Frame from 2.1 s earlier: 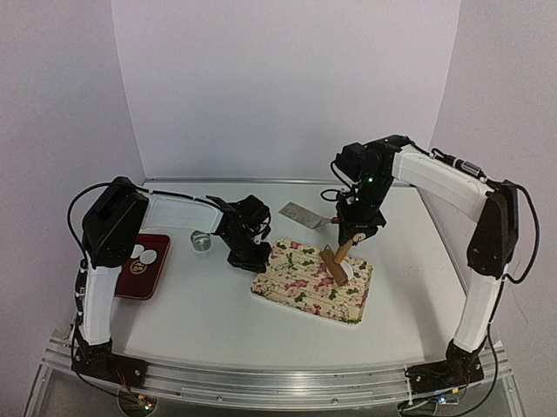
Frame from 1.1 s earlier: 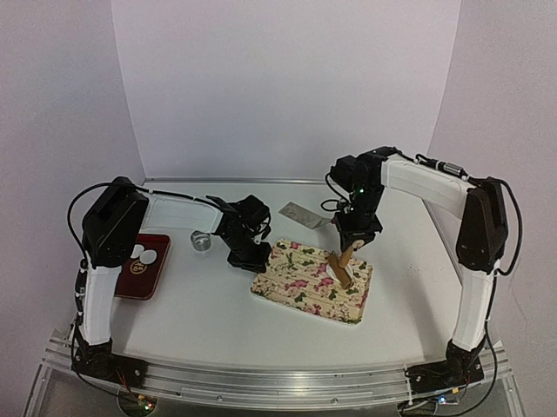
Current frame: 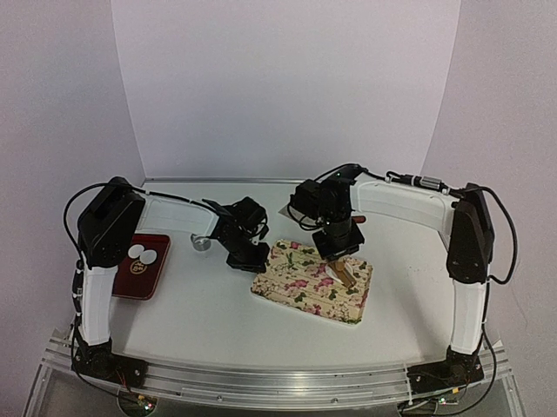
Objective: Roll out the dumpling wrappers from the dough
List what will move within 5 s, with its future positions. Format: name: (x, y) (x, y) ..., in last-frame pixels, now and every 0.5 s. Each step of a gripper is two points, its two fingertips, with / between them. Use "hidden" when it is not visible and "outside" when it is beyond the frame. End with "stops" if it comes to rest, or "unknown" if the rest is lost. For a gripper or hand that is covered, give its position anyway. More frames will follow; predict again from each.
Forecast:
wooden dough roller: (341, 268) (350, 267) (341, 266) (336, 262) (334, 264) (334, 265) (334, 265) (336, 264) (338, 258) (342, 246) (361, 242)
floral tray: (312, 281) (312, 282) (310, 283) (309, 284) (309, 284) (309, 284) (309, 284) (308, 284) (304, 286) stops
left gripper: (265, 272)/(267, 263) (263, 275)/(265, 267) (260, 277)/(263, 268) (260, 278)/(262, 270) (259, 279)/(262, 270) (259, 279)/(262, 270) (259, 279)/(263, 270) (257, 281)/(261, 272) (252, 286)/(255, 277) (259, 276)/(264, 270) (274, 266)/(281, 263)
right gripper: (330, 260)/(343, 257) (336, 261)/(349, 258) (337, 255)/(350, 255) (332, 250)/(345, 251) (328, 253)/(341, 253) (328, 254)/(341, 254) (328, 254)/(341, 254) (329, 253)/(342, 252) (333, 247)/(346, 246) (339, 234)/(351, 235) (360, 229)/(372, 232)

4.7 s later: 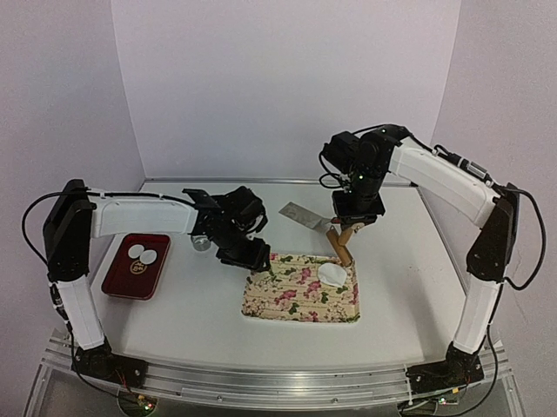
wooden dough roller: (343, 242) (370, 242) (372, 247) (361, 248) (343, 251) (330, 253) (327, 252) (323, 248) (322, 250) (320, 254) (320, 255)
floral tray: (301, 288) (301, 288) (306, 284) (316, 283) (320, 294) (318, 294) (314, 292) stops
white dough piece: (332, 275) (332, 275) (331, 266) (328, 256) (324, 263) stops
left gripper: (263, 271)/(268, 267) (279, 264)/(288, 261) (275, 266)/(284, 262) (267, 280)/(274, 274) (269, 297)/(276, 291) (280, 279)/(286, 273) stops
right gripper: (341, 229)/(353, 231) (369, 229)/(381, 232) (371, 234)/(384, 237) (362, 235)/(373, 239) (344, 238)/(355, 242) (331, 239)/(342, 243) (327, 238)/(339, 242) (325, 233)/(336, 238) (323, 236)/(334, 240) (322, 241)/(334, 244) (323, 242)/(335, 245)

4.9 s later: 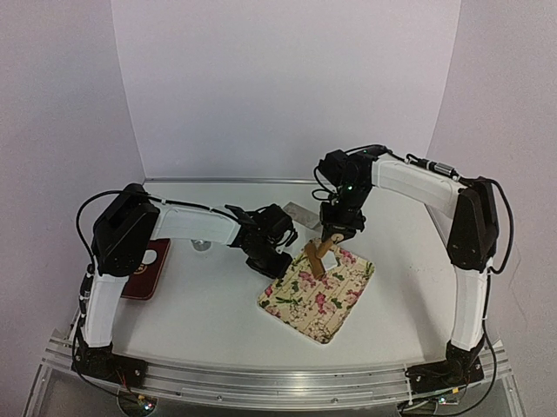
wooden dough roller: (320, 255) (321, 255) (323, 255) (327, 255) (333, 257) (340, 258) (347, 259) (352, 261) (356, 263) (361, 265) (366, 268)
white dough piece: (324, 261) (324, 261) (325, 261) (328, 261) (332, 262) (335, 264) (339, 265) (342, 266) (344, 267) (347, 267) (348, 271)
right gripper: (322, 242)/(334, 245) (324, 242)/(335, 246) (330, 242)/(341, 248) (337, 242)/(347, 250) (344, 244)/(354, 252) (352, 246)/(361, 255) (359, 248)/(368, 258) (365, 249)/(373, 259) (369, 252)/(378, 261) (373, 254)/(382, 264) (378, 256)/(386, 267)

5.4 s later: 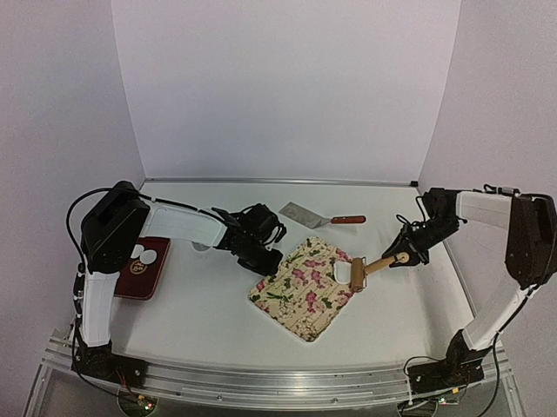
wooden dough roller: (370, 269) (389, 254) (366, 256) (356, 260) (347, 264) (337, 268) (331, 271) (333, 246) (356, 249) (359, 254) (353, 260)
white dough piece: (347, 273) (337, 260) (343, 268) (342, 270) (341, 272) stops
right gripper: (381, 257)/(390, 267) (397, 239)/(407, 249) (374, 241)/(385, 249) (365, 245)/(376, 253) (357, 249)/(367, 257) (348, 253)/(358, 261) (341, 255)/(352, 264) (342, 229)/(352, 237) (362, 232)/(373, 239) (364, 238)/(375, 244) (359, 243)/(370, 249)

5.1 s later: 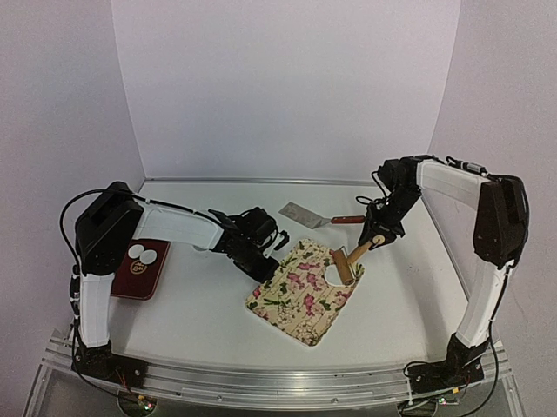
wooden dough roller: (352, 261) (353, 263) (350, 264) (345, 266) (340, 267) (331, 269) (319, 272) (309, 275) (303, 276) (309, 277) (317, 274)
white dough piece: (339, 275) (342, 277) (339, 278) (334, 280) (330, 282) (321, 284) (312, 287) (302, 290) (295, 292) (297, 292) (301, 291)
right gripper: (359, 244)/(370, 250) (359, 246)/(371, 252) (356, 248)/(368, 254) (351, 249)/(363, 255) (346, 250)/(357, 256) (336, 252)/(348, 258) (326, 255)/(338, 261) (316, 258)/(328, 264) (309, 259)/(321, 265) (317, 259)/(329, 266) (327, 257)/(338, 265)

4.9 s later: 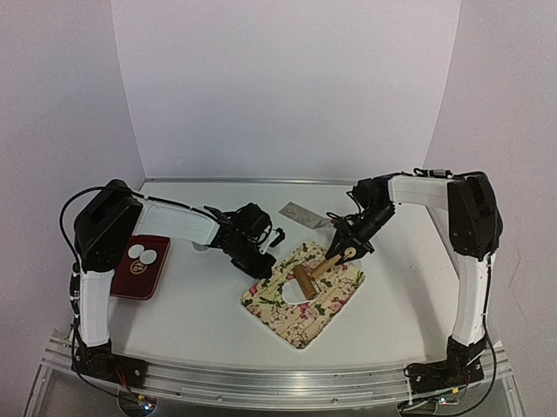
wooden dough roller: (316, 275) (323, 274) (329, 273) (339, 271) (348, 268) (361, 263) (354, 265) (342, 271) (338, 275) (330, 278) (323, 281)
floral tray: (302, 294) (302, 294) (302, 294) (302, 294) (303, 293) (312, 291) (319, 291) stops
white dough piece: (300, 291) (305, 290) (310, 289) (315, 287) (320, 284) (329, 283) (336, 282) (335, 283) (332, 284) (326, 287) (319, 288)
left gripper: (263, 280)/(271, 275) (263, 280)/(271, 275) (263, 280)/(271, 275) (263, 280)/(271, 275) (263, 277)/(271, 273) (263, 264)/(270, 260) (266, 278)/(272, 274) (264, 291)/(270, 288) (261, 294)/(268, 290) stops
right gripper: (326, 257)/(337, 265) (331, 256)/(343, 264) (337, 256)/(349, 263) (345, 254)/(357, 261) (354, 251)/(366, 257) (365, 247)/(377, 252) (356, 248)/(368, 253) (346, 253)/(359, 259) (343, 259)/(355, 264) (336, 261)/(348, 267) (329, 263)/(341, 269)

